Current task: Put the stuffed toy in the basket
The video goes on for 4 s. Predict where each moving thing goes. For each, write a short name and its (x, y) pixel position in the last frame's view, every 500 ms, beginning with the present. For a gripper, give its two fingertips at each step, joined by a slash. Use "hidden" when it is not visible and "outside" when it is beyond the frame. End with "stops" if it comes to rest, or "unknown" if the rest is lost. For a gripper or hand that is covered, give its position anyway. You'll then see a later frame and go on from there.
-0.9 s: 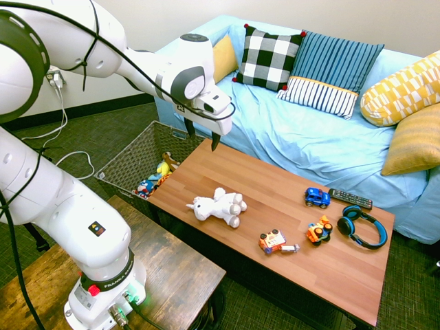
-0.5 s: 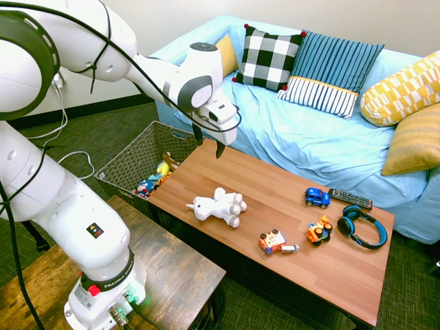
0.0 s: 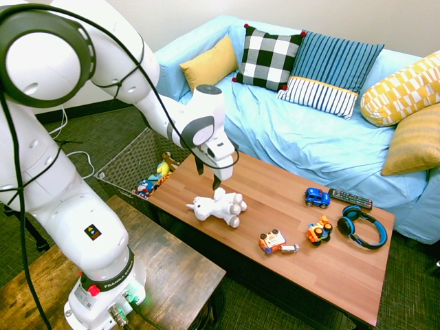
white unicorn plush: (219, 207) (219, 207) (219, 206) (219, 205) (214, 188) (191, 159) (168, 146) (154, 146) (142, 146)
gripper: (214, 191)/(201, 177) (218, 212)/(207, 197) (223, 215)/(214, 201) (224, 214)/(216, 202) (220, 197)/(216, 192) (192, 154)/(188, 152) (160, 141)/(156, 140) (147, 148)/(143, 147) (148, 147)/(144, 146)

